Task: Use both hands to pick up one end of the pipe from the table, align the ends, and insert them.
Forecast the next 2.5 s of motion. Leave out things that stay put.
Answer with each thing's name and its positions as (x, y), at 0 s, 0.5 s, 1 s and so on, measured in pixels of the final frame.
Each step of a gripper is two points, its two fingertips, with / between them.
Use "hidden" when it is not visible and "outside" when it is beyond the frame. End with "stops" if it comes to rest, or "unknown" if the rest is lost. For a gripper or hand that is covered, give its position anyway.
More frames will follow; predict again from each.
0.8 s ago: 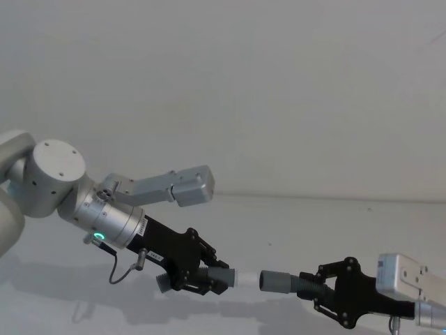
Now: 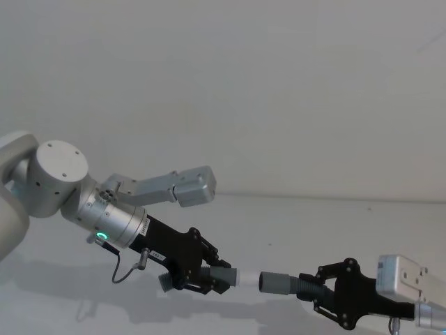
gray pipe with white connector: (210, 277) (211, 279) (213, 279) (215, 277) (216, 279) (217, 282)
left gripper: (229, 267)/(226, 289) (230, 268)/(227, 291) (232, 267)/(229, 290) (234, 267)/(231, 289) (236, 268)/(232, 291) (238, 271)/(233, 295)

